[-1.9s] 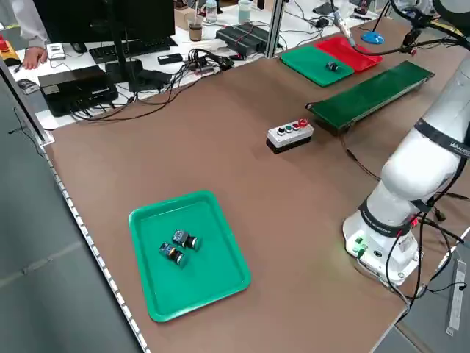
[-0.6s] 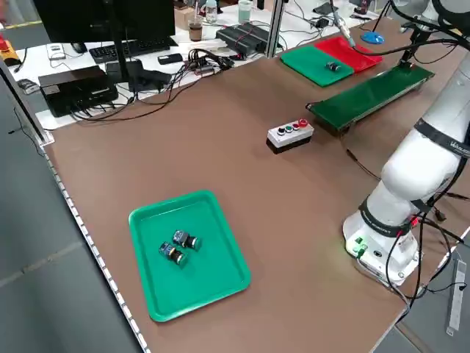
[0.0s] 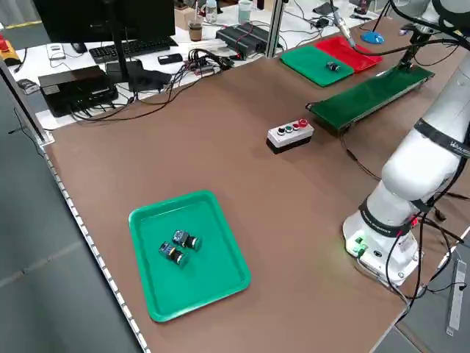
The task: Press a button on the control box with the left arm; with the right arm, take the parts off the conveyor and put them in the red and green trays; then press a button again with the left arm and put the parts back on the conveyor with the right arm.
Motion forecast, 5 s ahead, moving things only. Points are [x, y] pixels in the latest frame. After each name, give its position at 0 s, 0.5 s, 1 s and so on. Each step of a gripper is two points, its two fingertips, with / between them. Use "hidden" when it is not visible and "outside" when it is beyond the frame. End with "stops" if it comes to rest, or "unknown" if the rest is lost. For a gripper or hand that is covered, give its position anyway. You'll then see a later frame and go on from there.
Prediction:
black robot gripper: [399, 67]/[408, 63] [376, 59]/[383, 56] [352, 51]/[358, 49] [343, 58]/[349, 54] [334, 64]/[341, 60] [328, 68]/[334, 65] stops

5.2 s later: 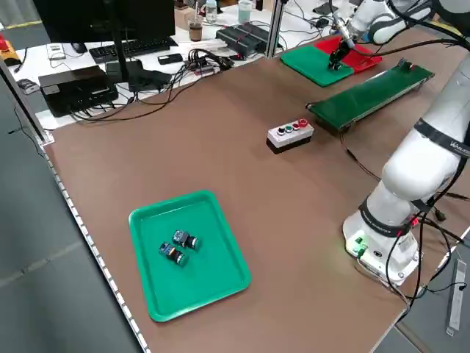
green-capped push-button part: [335, 66] [352, 55] [363, 54] [362, 68] [362, 82] [362, 89] [362, 91] stops
black robot gripper: [330, 68]/[335, 65] [347, 57]/[352, 54] [358, 56]/[362, 53] [357, 70]/[362, 67] [357, 83]/[362, 80] [355, 83]/[361, 80] [351, 74]/[358, 70] [348, 64]/[355, 60] [352, 24]/[360, 21] outside outside

